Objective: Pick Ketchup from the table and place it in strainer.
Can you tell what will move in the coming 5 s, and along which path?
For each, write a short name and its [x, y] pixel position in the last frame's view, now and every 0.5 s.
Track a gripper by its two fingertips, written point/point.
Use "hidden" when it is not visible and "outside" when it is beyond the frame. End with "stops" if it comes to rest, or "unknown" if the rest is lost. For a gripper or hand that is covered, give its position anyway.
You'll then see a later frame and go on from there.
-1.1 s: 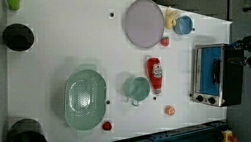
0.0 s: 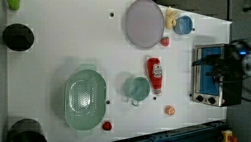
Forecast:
red ketchup bottle: [155, 75] [155, 75] [155, 75] [155, 74] [161, 70] [173, 63] [174, 65] [138, 76] [119, 84] [99, 92] [84, 98]
black two-finger gripper: [193, 64]/[206, 74] [171, 71]/[185, 74] [158, 74]/[172, 74] [151, 77]/[163, 77] [155, 75]/[167, 75] [165, 68]/[177, 69] [163, 70]/[178, 71] [130, 83]/[146, 85] [125, 84]/[142, 86] [120, 86]/[138, 88] [116, 87]/[135, 89]

